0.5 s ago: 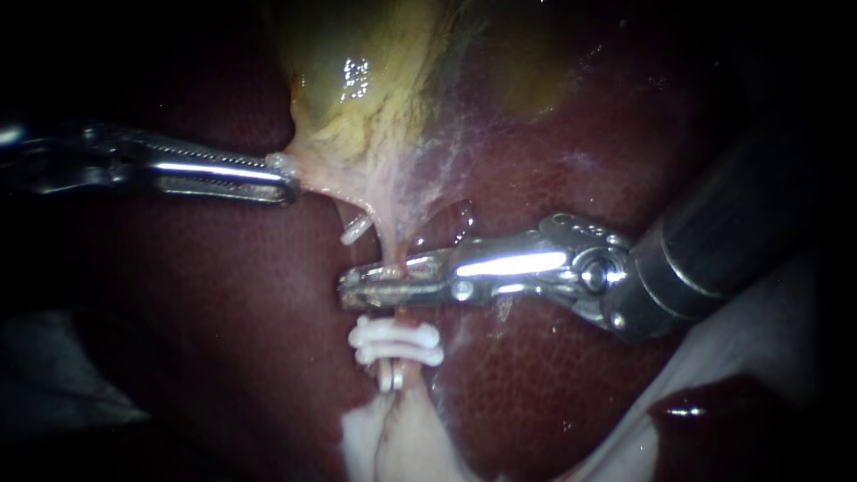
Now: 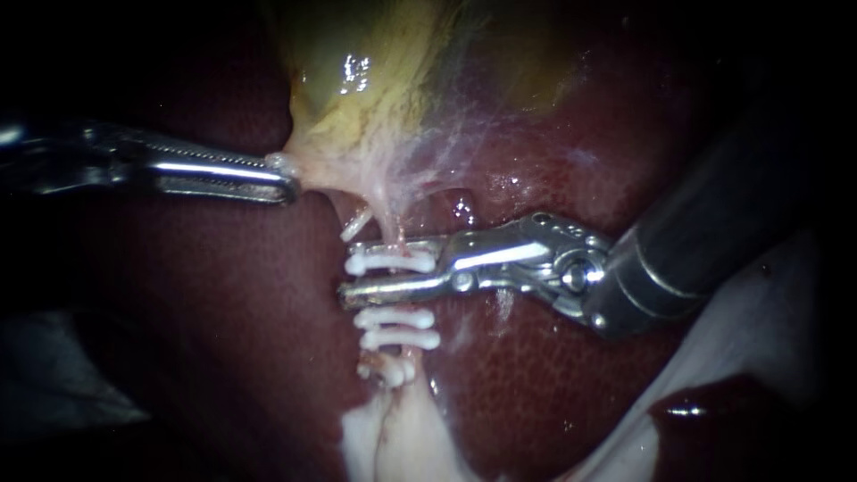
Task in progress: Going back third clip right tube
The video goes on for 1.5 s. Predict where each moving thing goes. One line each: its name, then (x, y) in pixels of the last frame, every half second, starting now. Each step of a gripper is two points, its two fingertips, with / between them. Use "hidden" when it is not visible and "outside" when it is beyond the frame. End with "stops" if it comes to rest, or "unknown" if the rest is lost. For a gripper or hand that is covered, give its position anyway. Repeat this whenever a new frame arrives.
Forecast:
right gripper: (354, 249)/(343, 295) (387, 238)/(367, 284) (440, 232)/(426, 291) (506, 230)/(508, 311)

